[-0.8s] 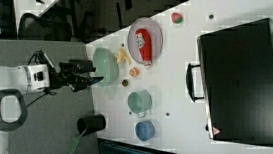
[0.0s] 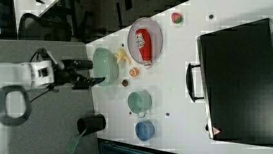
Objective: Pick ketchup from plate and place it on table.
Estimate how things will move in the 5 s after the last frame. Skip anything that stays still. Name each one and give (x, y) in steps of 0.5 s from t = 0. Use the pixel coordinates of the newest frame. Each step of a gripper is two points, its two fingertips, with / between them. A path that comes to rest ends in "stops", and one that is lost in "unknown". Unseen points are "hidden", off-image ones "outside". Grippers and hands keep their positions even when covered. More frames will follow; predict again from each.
red ketchup bottle: (144, 47) (144, 47) (144, 47) (144, 47) (144, 47) (143, 45) (141, 43) (128, 41) (113, 42) (130, 62) (148, 83)
robot gripper: (105, 78)/(94, 78) (129, 69)/(117, 63) (139, 57)/(127, 53) (146, 50)/(134, 48) (149, 48)/(138, 46) (150, 46)/(139, 45) (150, 45)/(138, 45) (138, 44)/(126, 43) (124, 45)/(111, 45) (140, 67)/(128, 66) (157, 89)/(145, 86)

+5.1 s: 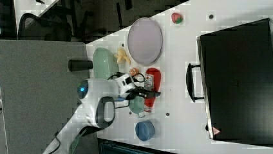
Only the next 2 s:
red ketchup bottle: (152, 88) (160, 89) (167, 90) stops
robot gripper: (160, 94)/(149, 91) (161, 95)/(148, 90) (159, 96)/(145, 89) (118, 100)/(106, 87) (90, 103)/(80, 85)

